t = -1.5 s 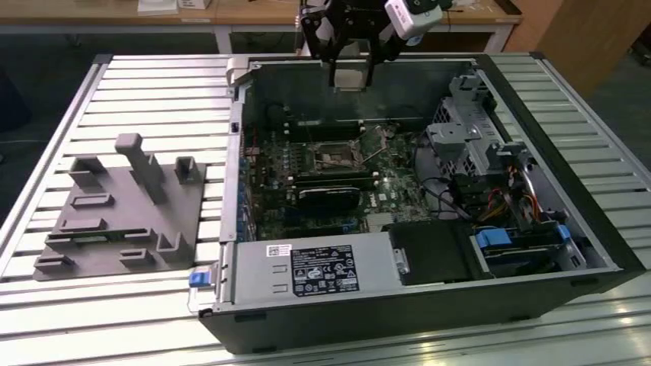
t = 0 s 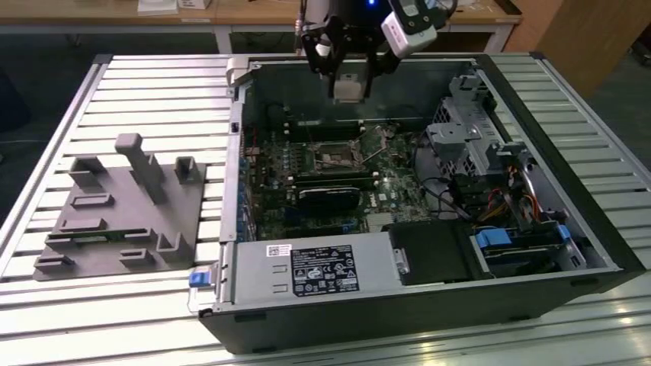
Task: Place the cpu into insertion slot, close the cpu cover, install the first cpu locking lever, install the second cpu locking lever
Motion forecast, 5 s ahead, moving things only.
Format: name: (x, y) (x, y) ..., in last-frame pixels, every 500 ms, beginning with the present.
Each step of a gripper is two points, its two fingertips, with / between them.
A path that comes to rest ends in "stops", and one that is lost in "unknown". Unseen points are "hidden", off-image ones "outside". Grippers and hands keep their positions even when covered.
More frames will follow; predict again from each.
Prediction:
silver CPU chip: (348, 91) (349, 95) (348, 100) (348, 105) (347, 110) (345, 114) (344, 119) (342, 123) (341, 125) (340, 127) (340, 130)
gripper: (362, 104)/(333, 104) (362, 107)/(333, 108) (362, 111)/(334, 112) (362, 116)/(334, 117) (361, 120)/(333, 121) (359, 124)/(332, 125) (357, 127)/(330, 129) (355, 131)/(329, 132) (354, 134)/(328, 135) stops

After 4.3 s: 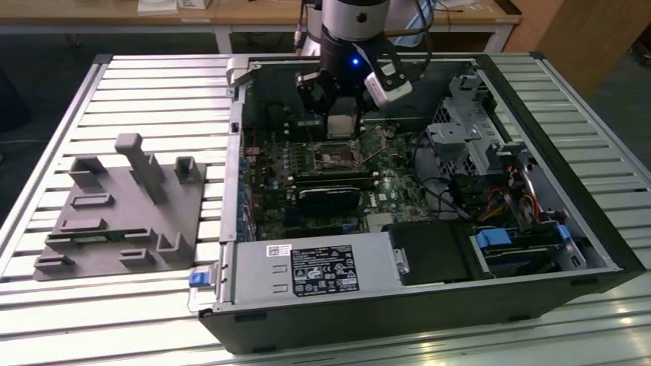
gripper: (353, 134)/(327, 136) (352, 137)/(326, 138) (351, 140)/(326, 141) (351, 144)/(326, 145) (351, 144)/(326, 145) (351, 145)/(326, 145) (352, 146)/(327, 145) stops

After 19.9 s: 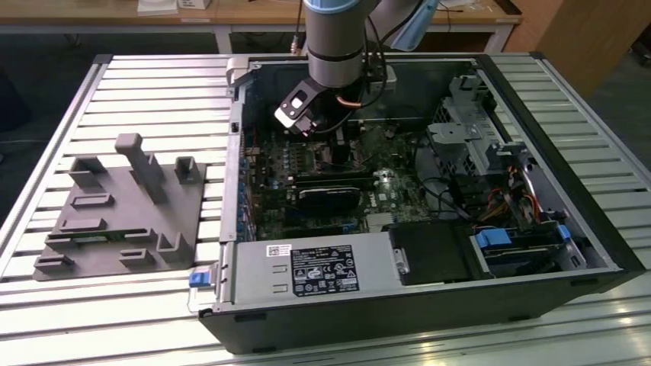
gripper: (338, 173)/(334, 152) (338, 171)/(334, 151) (338, 169)/(335, 148) (338, 169)/(335, 148) (338, 167)/(335, 150) (337, 164)/(336, 154) stops

